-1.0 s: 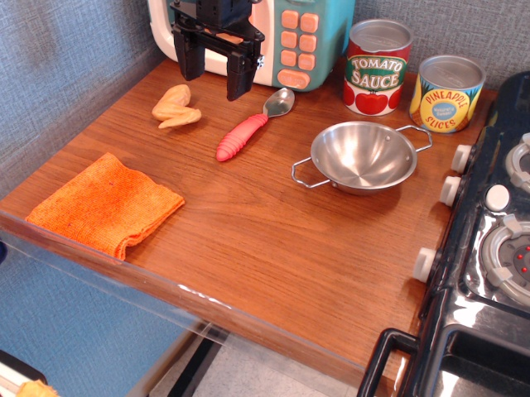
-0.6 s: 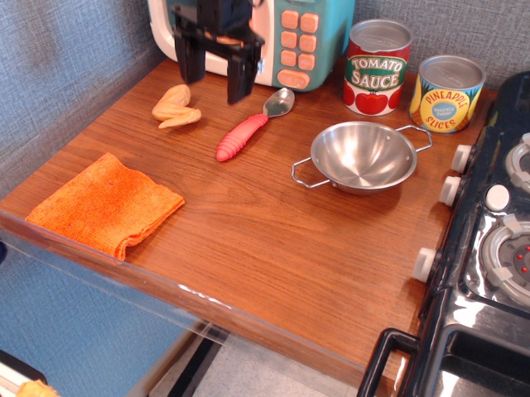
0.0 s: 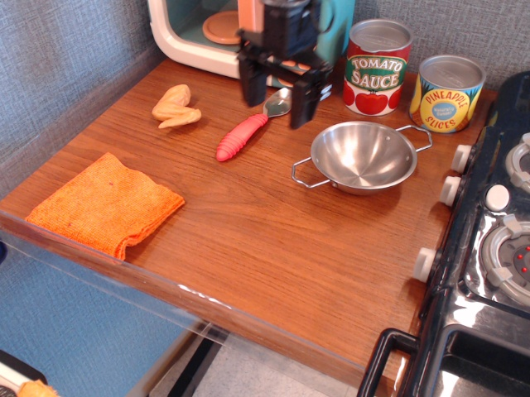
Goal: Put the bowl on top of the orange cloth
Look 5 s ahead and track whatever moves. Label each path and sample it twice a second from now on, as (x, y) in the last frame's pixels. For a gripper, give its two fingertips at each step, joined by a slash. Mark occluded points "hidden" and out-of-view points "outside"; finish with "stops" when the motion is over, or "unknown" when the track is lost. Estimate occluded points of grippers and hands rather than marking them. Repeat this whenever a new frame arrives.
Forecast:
two-handled steel bowl: (364, 157) (363, 157) (358, 157) (357, 157) (359, 158) (330, 128) (197, 97) (84, 147) (65, 179) (79, 186) (94, 192)
black robot gripper: (254, 105)/(299, 127) (274, 119)/(319, 141) (278, 143)/(321, 161) (294, 150)/(331, 170) (311, 155)/(325, 163) (282, 117)/(293, 124) (147, 88)/(158, 94) (41, 137)/(52, 143) (23, 165)/(34, 173) (37, 170)/(48, 177) (51, 175)/(63, 182)

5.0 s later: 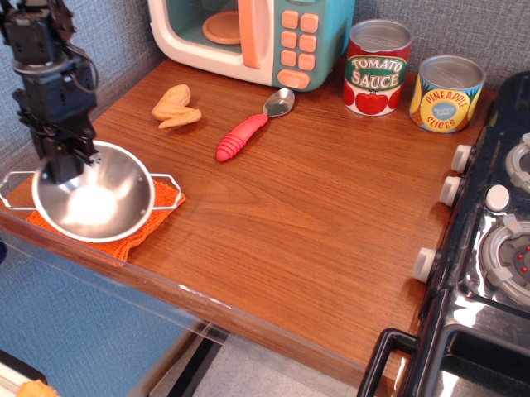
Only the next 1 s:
black robot gripper: (51, 175)/(63, 182) (62, 169)/(83, 182) (62, 151)/(98, 173)

